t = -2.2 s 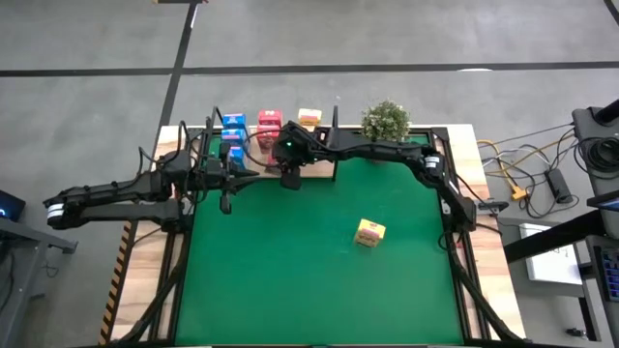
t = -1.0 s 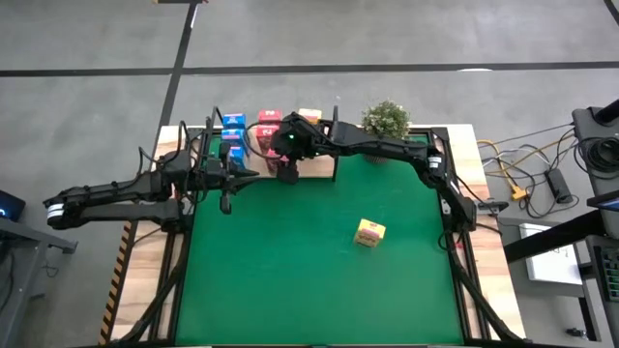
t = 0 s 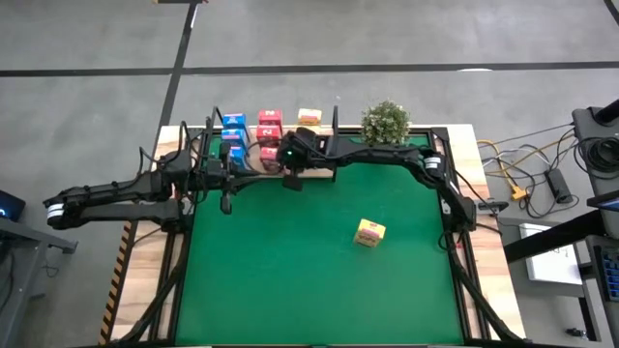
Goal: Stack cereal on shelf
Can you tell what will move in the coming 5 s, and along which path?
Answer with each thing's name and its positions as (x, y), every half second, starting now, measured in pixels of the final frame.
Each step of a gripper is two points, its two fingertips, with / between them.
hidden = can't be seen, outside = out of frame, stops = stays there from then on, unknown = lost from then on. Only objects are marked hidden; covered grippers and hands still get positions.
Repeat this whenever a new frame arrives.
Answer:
robot's right gripper: (283, 158)/(283, 157) (281, 158)/(281, 158) (280, 157)/(280, 156) (288, 190)/(288, 189) (324, 229)/(325, 224) (350, 238)/(353, 221) (367, 240)/(374, 224) (365, 244)/(372, 230) (361, 238)/(364, 231) stops

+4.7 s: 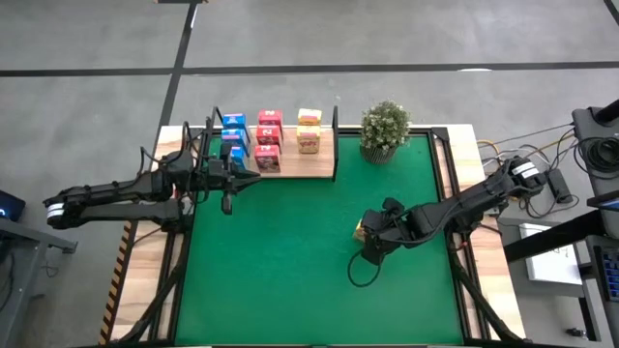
yellow carton: (368, 232) (356, 231) (329, 197) (307, 167) (307, 160) stops
robot's right gripper: (361, 240)/(364, 230) (352, 236)/(355, 230) (307, 200)/(308, 192) (301, 162)/(301, 155) (304, 157)/(304, 146) (302, 154)/(302, 143) (288, 149)/(288, 142) (290, 150)/(290, 150) (288, 150)/(288, 150) (317, 167)/(317, 167) (316, 157)/(316, 156)

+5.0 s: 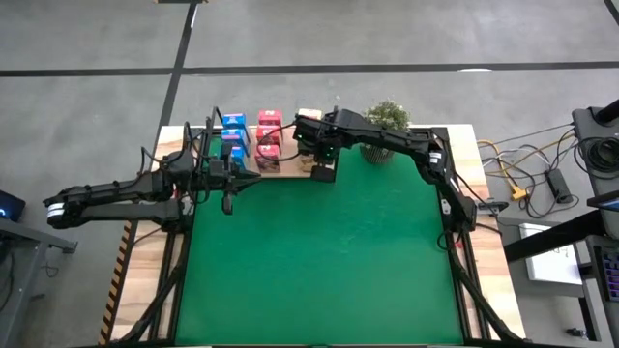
robot's left gripper: (261, 175)/(261, 178) (261, 175)/(261, 178) (261, 175)/(261, 178) (261, 175)/(261, 178) (261, 175)/(261, 178) (252, 178)/(252, 180) (233, 179)/(233, 182) (226, 183)/(226, 185) (235, 189)/(235, 191) stops
robot's right gripper: (316, 157)/(316, 156) (316, 158)/(316, 158) (316, 149)/(316, 149) (315, 150)/(315, 149) (315, 150)/(315, 150) (311, 154)/(312, 154) (302, 169)/(302, 168) (302, 193)/(302, 193) (313, 198)/(313, 198) (356, 197)/(356, 197) (388, 193)/(388, 193)

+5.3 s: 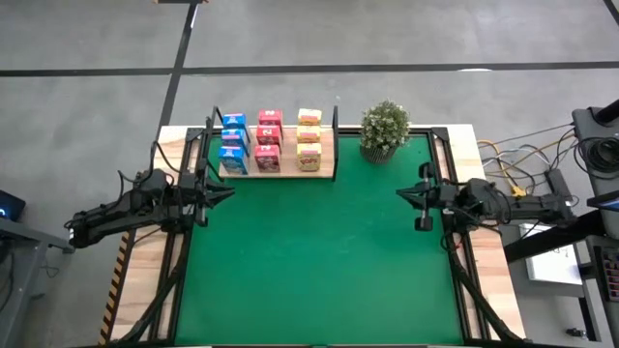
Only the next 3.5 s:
robot's right gripper: (397, 192)/(397, 192) (398, 197)/(398, 197) (391, 204)/(391, 204) stops

